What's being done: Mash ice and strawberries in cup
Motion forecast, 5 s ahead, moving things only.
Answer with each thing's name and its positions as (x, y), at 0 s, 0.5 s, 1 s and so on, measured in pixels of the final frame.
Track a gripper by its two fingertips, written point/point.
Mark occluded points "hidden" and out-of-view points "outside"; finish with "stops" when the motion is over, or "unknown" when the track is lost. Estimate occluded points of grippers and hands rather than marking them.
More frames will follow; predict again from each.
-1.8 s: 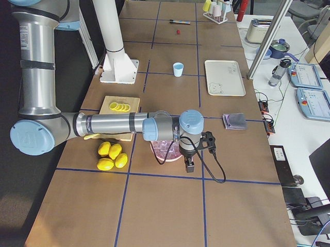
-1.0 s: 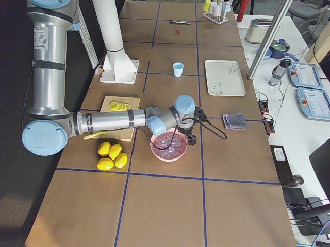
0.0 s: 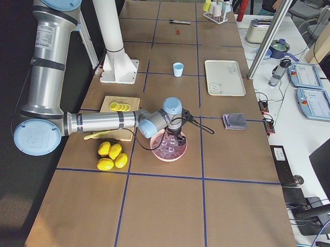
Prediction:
clear ice cube: (178, 143) (178, 143) (178, 142) (184, 130) (189, 117) (191, 95) (185, 78) (181, 67) hidden hidden hidden
robot's right gripper: (170, 135)/(180, 144) (169, 138)/(177, 146) (171, 140)/(175, 144) (175, 137)/(179, 141) (185, 118)/(187, 123) (189, 93)/(190, 97) (183, 73)/(184, 76) (180, 63)/(180, 66) (178, 63)/(178, 66) (177, 60)/(178, 67) (183, 63)/(184, 72)

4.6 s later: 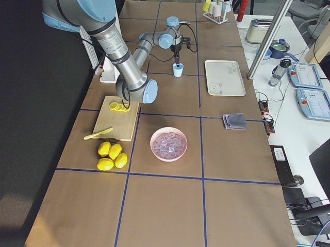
robot's right gripper: (178, 59)/(178, 67) (184, 66)/(185, 74) (188, 85)/(192, 95) (181, 109)/(188, 120) (168, 125)/(174, 137) (165, 134)/(171, 145) (165, 134)/(169, 145) (162, 136)/(167, 146) (161, 138)/(165, 148) (161, 140)/(164, 148) (162, 142)/(164, 145)

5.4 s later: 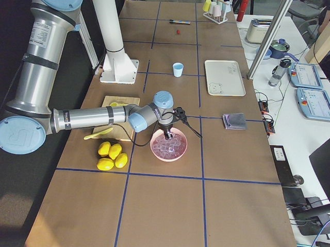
clear ice cube: (169, 138) (178, 110) (187, 84) (182, 69) (178, 61) (176, 63) hidden hidden hidden hidden hidden
robot's right gripper: (166, 135)/(168, 138) (179, 115)/(181, 118) (184, 83)/(185, 86) (184, 64)/(184, 66) (176, 61)/(177, 63) (175, 62)/(175, 64) (174, 62)/(175, 66) (180, 61)/(180, 69) (189, 79)/(192, 88) (186, 109)/(192, 120) (173, 133)/(181, 146)

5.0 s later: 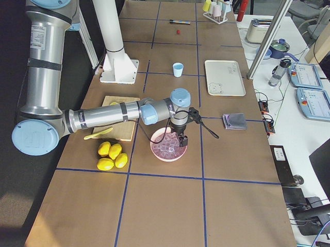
clear ice cube: (171, 150) (171, 150) (171, 150) (172, 150) (172, 151) (173, 151) (182, 133) (192, 115) (194, 97) (189, 79) (184, 61)
robot's right gripper: (173, 133)/(181, 146) (172, 140)/(179, 152) (170, 140)/(175, 151) (168, 143)/(172, 153) (168, 145)/(172, 154) (169, 148)/(171, 152) (173, 143)/(175, 146) (189, 119)/(190, 122) (194, 87)/(195, 90) (188, 67)/(188, 69) (184, 60)/(184, 62)

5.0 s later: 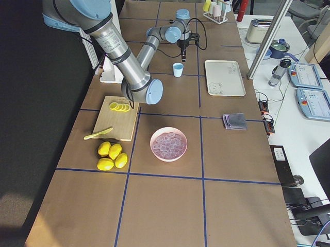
robot's left gripper: outside/(183, 2) outside/(183, 2) outside/(183, 2) outside/(183, 2) outside/(184, 1) outside/(186, 1) outside/(188, 1) (193, 1)/(190, 5) (187, 17)/(186, 21) (181, 26)/(179, 31) (179, 28)/(177, 33)
robot's right gripper: (184, 60)/(184, 62) (181, 62)/(181, 63) (178, 63)/(178, 65) (177, 60)/(177, 66) (190, 60)/(190, 69) (203, 87)/(208, 98) (192, 133)/(198, 149) (162, 161)/(164, 180) (160, 162)/(162, 181) stops

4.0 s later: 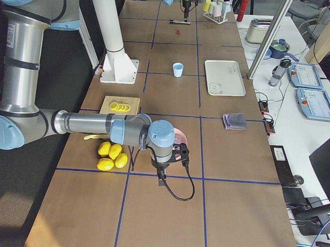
robot's left gripper: (187, 18)/(185, 22) (180, 26)/(179, 31) (179, 28)/(176, 33) (178, 31)/(176, 34) (178, 32)/(177, 33) (180, 29)/(179, 30) (183, 31)/(182, 33) (176, 42)/(176, 44) (175, 57)/(176, 60) (177, 63)/(178, 65) (177, 58)/(178, 65)

